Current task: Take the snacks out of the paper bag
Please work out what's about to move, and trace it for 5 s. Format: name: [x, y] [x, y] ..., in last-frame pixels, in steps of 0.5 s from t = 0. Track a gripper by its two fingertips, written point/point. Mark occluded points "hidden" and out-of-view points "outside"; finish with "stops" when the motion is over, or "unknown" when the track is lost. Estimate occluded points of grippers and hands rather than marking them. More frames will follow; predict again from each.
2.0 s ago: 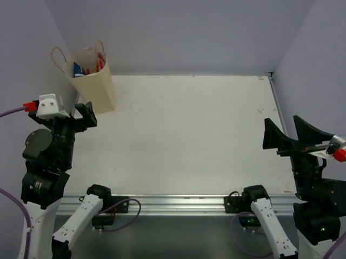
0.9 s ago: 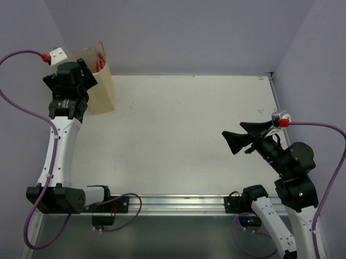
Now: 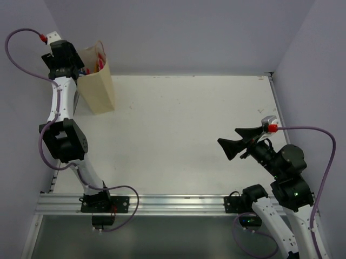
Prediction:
brown paper bag: [92, 81] [94, 81] [101, 86] [128, 106] [139, 119] [138, 121] [137, 121] [138, 121] [135, 115] [134, 122] [136, 127]
small red snack packet: [88, 73] [90, 72] [97, 78] [125, 101] [137, 115] [136, 118] [135, 119] [136, 118] [131, 116] [130, 124] [130, 128]
orange and yellow candy pouch: [97, 69] [99, 69] [105, 74] [133, 99] [144, 118] [143, 121] [142, 120] [144, 121] [136, 122] [135, 131] [135, 136]
yellow snack bar: hidden hidden hidden hidden hidden hidden hidden hidden [129, 129] [130, 137] [130, 142]
large pink-red snack bag: [101, 66] [103, 66] [108, 70] [139, 95] [153, 112] [153, 115] [151, 113] [153, 115] [145, 125] [143, 136] [143, 141]
blue chip bag: [80, 73] [82, 71] [87, 78] [116, 99] [128, 111] [128, 112] [126, 113] [128, 112] [129, 106] [131, 112] [131, 117]
robot's left gripper: [59, 70]/[74, 63] [69, 71]/[70, 70] [83, 79]/[83, 79] [113, 100]/[113, 100] [118, 109]/[123, 109] [116, 102]/[125, 103] [113, 107]/[121, 108] [117, 106]/[117, 106] [122, 88]/[122, 88] [128, 96]/[128, 96] [129, 102]/[129, 102]
robot's right gripper: [219, 138]/[235, 128] [218, 137]/[235, 128] [218, 137]/[235, 128] [218, 135]/[235, 125] [216, 130]/[233, 121] [215, 131]/[232, 122] [215, 131]/[232, 121] [215, 131]/[231, 121] [207, 111]/[223, 100] [156, 121]/[167, 106] [144, 129]/[150, 116]

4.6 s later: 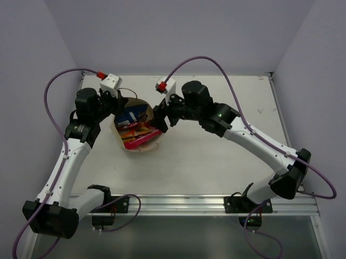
brown paper bag: [134, 125] [137, 128] [139, 130] [139, 132] [138, 131] [135, 128] [136, 128] [138, 128] [139, 128] [139, 132] [140, 135]
small red snack packet: [130, 126] [131, 129] [132, 131] [132, 132] [133, 130] [138, 122] [165, 99] [176, 96] [170, 106] [175, 112] [175, 112]
orange and yellow candy pouch: [136, 133] [135, 136] [135, 139] [135, 141] [135, 140] [132, 135] [133, 134] [134, 134] [134, 133] [135, 136] [135, 138]
large pink-red snack bag: [143, 139] [144, 142] [144, 145] [144, 147] [143, 146] [141, 142] [143, 140] [144, 141] [143, 141] [144, 143] [144, 146]
blue chip bag: [131, 115] [131, 117] [130, 120] [131, 120] [130, 121] [128, 120] [129, 119] [132, 118] [134, 118] [135, 119] [135, 121]
robot's left gripper: [127, 99]/[127, 99] [129, 102]/[129, 102] [129, 104]/[129, 104] [130, 105]/[130, 105] [130, 105]/[130, 105] [124, 104]/[124, 104] [124, 102]/[124, 102] [129, 103]/[129, 103] [132, 105]/[132, 105] stops
robot's right gripper: [150, 123]/[160, 109] [142, 132]/[147, 119] [137, 135]/[140, 123] [136, 139]/[139, 126] [137, 133]/[137, 133] [146, 125]/[146, 124] [181, 92]/[181, 91] [174, 109]/[174, 109] [173, 106]/[177, 107] [176, 105]/[184, 101] [158, 125]/[163, 112]

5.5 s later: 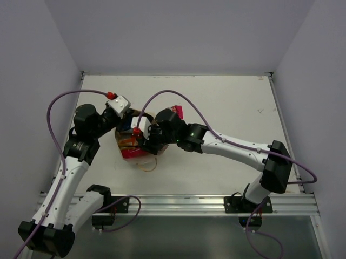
brown paper bag: [140, 137] [139, 139] [137, 138] [137, 138] [137, 139] [136, 139] [136, 138] [138, 137] [136, 132] [136, 130] [136, 128]
orange and yellow candy pouch: [134, 141] [133, 143] [132, 144] hidden hidden hidden hidden [133, 139] [135, 133] [149, 125] [186, 90]
large pink-red snack bag: [143, 151] [142, 153] [139, 153] [138, 153] [138, 154] [138, 153] [139, 152] [142, 149] [141, 145] [144, 142] [143, 139]
robot's left gripper: [133, 110]/[133, 110] [133, 112]/[133, 112] [133, 112]/[133, 112] [133, 112]/[133, 112] [132, 112]/[132, 112] [132, 112]/[132, 112] [131, 111]/[131, 111] [131, 112]/[131, 112] [128, 110]/[128, 110] [126, 108]/[126, 108] [125, 105]/[125, 105]
robot's right gripper: [141, 149]/[143, 138] [135, 149]/[137, 136] [131, 152]/[133, 139] [130, 150]/[131, 142] [130, 149]/[132, 141] [130, 148]/[132, 140] [132, 146]/[133, 139] [140, 133]/[140, 132] [144, 126]/[144, 126] [159, 113]/[159, 113] [200, 82]/[200, 82]

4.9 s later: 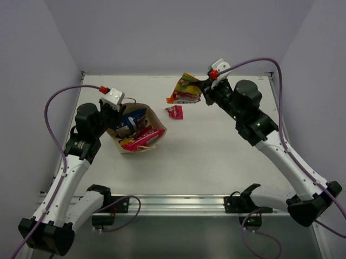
brown paper bag: [136, 128] [136, 128] [137, 130] [137, 130] [138, 134] [136, 138] [136, 141] [135, 140] stops
orange and yellow candy pouch: [185, 91] [193, 88] [198, 90] [203, 100] stops
yellow snack bar: [128, 141] [128, 141] [128, 142] [128, 143] [128, 144] [127, 147] [126, 150] stops
large pink-red snack bag: [143, 139] [143, 139] [144, 140] [144, 140] [143, 145] [140, 150] [140, 154] [138, 156] [137, 156] stops
blue chip bag: [130, 122] [130, 123] [130, 123] [130, 124] [131, 126] [131, 129] [133, 131] stops
robot's left gripper: [125, 105]/[125, 105] [125, 106]/[125, 106] [125, 106]/[125, 106] [126, 106]/[126, 106] [128, 108]/[128, 108] [129, 111]/[129, 111] [129, 114]/[129, 114] stops
robot's right gripper: [198, 82]/[199, 82] [198, 86]/[198, 85] [201, 89]/[202, 89] [209, 104]/[217, 109] [179, 111]/[188, 104] [142, 144]/[144, 134] [130, 148]/[132, 140] [127, 149]/[129, 142] [128, 153]/[129, 145] [124, 150]/[125, 143] [124, 152]/[125, 144]

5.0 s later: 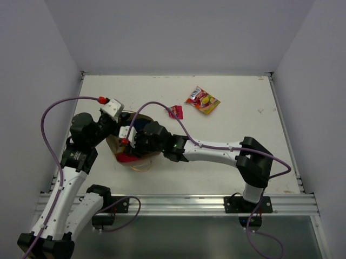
brown paper bag: [133, 140] [133, 139] [133, 139] [134, 140] [134, 141] [134, 142] [133, 141] [132, 139] [131, 138] [130, 136] [130, 132]
yellow snack bar: [124, 148] [124, 148] [124, 149] [125, 150] [126, 150] [127, 150] hidden hidden hidden [137, 135] [180, 112]
large pink-red snack bag: [136, 154] [136, 154] [137, 154] [136, 155] [136, 156] [136, 157] [135, 156] [135, 153] [134, 151] [134, 148] [133, 143]
robot's left gripper: [130, 114]/[130, 114] [129, 114]/[129, 114] [130, 114]/[130, 114] [131, 116]/[131, 116] [131, 115]/[131, 115] [131, 116]/[131, 116] [131, 115]/[131, 115] [127, 113]/[127, 113] [130, 115]/[130, 115] [128, 113]/[128, 113] [123, 110]/[123, 110]
robot's right gripper: [124, 152]/[125, 144] [124, 152]/[125, 147] [126, 149]/[126, 149] [128, 151]/[128, 150] [128, 151]/[128, 151] [128, 154]/[129, 148] [126, 157]/[127, 149] [126, 152]/[126, 151] [125, 141]/[126, 140] [143, 133]/[143, 132] [189, 98]/[189, 97]

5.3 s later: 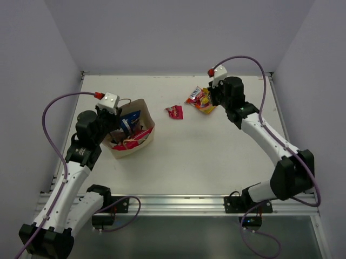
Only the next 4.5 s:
brown paper bag: [129, 129] [129, 129] [129, 131] [131, 136] [132, 139] stops
yellow snack bar: [209, 97] hidden [229, 101] stops
large pink-red snack bag: [133, 140] [133, 140] [135, 144] [134, 149] [134, 153] [135, 155] [135, 155] [132, 152] [131, 149] [134, 140]
blue chip bag: [126, 125] [126, 126] [124, 128] [125, 130] [127, 132] [129, 133] [130, 134] [130, 134] [131, 131] hidden
robot's left gripper: [121, 109]/[121, 109] [119, 109]/[119, 109] [119, 109]/[119, 109] [122, 111]/[122, 111] [124, 113]/[124, 113] [126, 114]/[126, 114] [127, 115]/[127, 115] stops
robot's right gripper: [211, 92]/[211, 92] [226, 90]/[226, 90] [214, 96]/[222, 94] [157, 127]/[162, 113] [138, 164]/[137, 148] [140, 161]/[140, 145] [142, 160]/[142, 149] [140, 149]/[140, 149] [136, 140]/[136, 140] [144, 127]/[144, 127]

